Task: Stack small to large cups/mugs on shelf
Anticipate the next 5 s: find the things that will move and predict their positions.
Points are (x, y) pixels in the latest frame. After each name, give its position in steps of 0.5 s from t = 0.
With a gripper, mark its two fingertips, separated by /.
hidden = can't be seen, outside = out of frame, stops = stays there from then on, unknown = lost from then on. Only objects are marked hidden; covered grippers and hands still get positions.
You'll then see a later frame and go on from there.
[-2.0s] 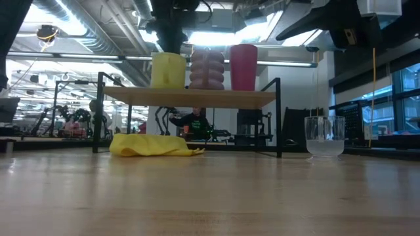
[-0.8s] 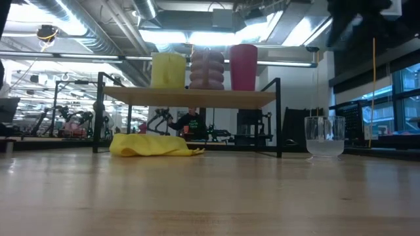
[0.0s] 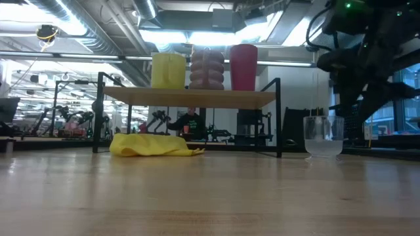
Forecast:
clear glass mug: (324, 138) (316, 138) (316, 138) (316, 138) (328, 138) (314, 104) (301, 69) (268, 48) (230, 29) (215, 24) (231, 30)
robot's right gripper: (342, 120)/(357, 127) (325, 109)/(339, 117) (326, 112)/(337, 118) (325, 123)/(337, 127) (334, 133)/(345, 137) (327, 130)/(328, 130) (298, 76)/(298, 77) (249, 62)/(249, 63) (218, 31)/(218, 33) (212, 21)/(213, 23) (237, 41)/(238, 42)

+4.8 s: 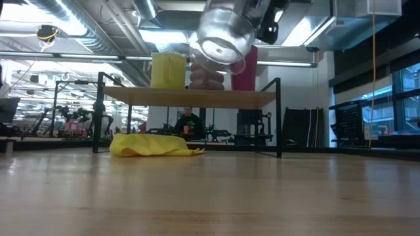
clear glass mug: (226, 32) (238, 27) (242, 17) (242, 21) (213, 55) (205, 94) (207, 123) (203, 132) stops
robot's left gripper: outside outside outside outside outside outside outside outside outside (159, 49)/(148, 44) (178, 79)/(159, 80)
robot's right gripper: (229, 37)/(229, 39) (241, 33)/(242, 34) (247, 15)/(247, 16) (252, 32)/(253, 33) (213, 57)/(214, 59) (209, 101)/(210, 102) (215, 115)/(218, 117) (200, 106)/(209, 112) (214, 14)/(221, 21) outside outside

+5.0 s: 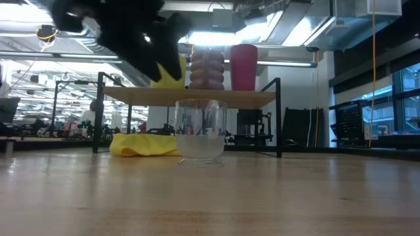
clear glass mug: (201, 132) (201, 132) (197, 132) (191, 130) (176, 116) (148, 94) (127, 108) (107, 122) (94, 130) stops
robot's left gripper: (178, 79)/(159, 80) (186, 89)/(168, 88) (181, 112)/(159, 113) (176, 115)/(170, 116) (151, 96)/(150, 96) (111, 91)/(111, 91) (65, 103)/(59, 102) (89, 64)/(83, 61) (100, 89)/(99, 88) (91, 83)/(92, 81) (89, 84)/(90, 82)

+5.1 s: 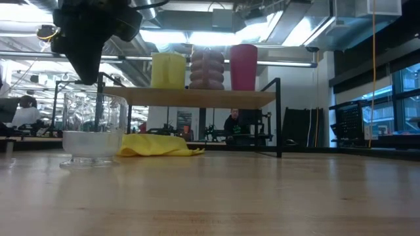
clear glass mug: (94, 130) (94, 130) (95, 130) (104, 130) (93, 130) (77, 121) (67, 69) (107, 37) (129, 45) (133, 57) (136, 67)
robot's left gripper: (89, 85)/(92, 83) (76, 84)/(84, 78) (71, 98)/(81, 94) (91, 107)/(94, 106) (101, 109)/(101, 108) (94, 108)/(94, 108) (75, 62)/(75, 62) (122, 15)/(122, 15) (133, 44)/(133, 44) (138, 57)/(138, 57) (140, 59)/(140, 59)

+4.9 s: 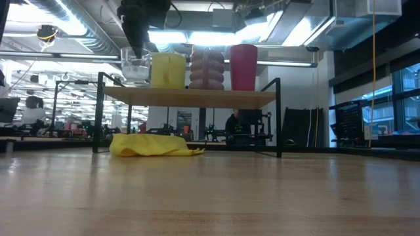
robot's left gripper: (140, 59)/(140, 59) (140, 63)/(140, 63) (140, 63)/(140, 63) (140, 63)/(140, 63) (162, 14)/(163, 13) outside outside outside (88, 69)/(87, 67) (87, 82)/(86, 80) (87, 82)/(86, 80)
robot's right gripper: outside outside outside outside outside outside outside outside outside (375, 21)/(357, 31) (375, 21)/(357, 30)

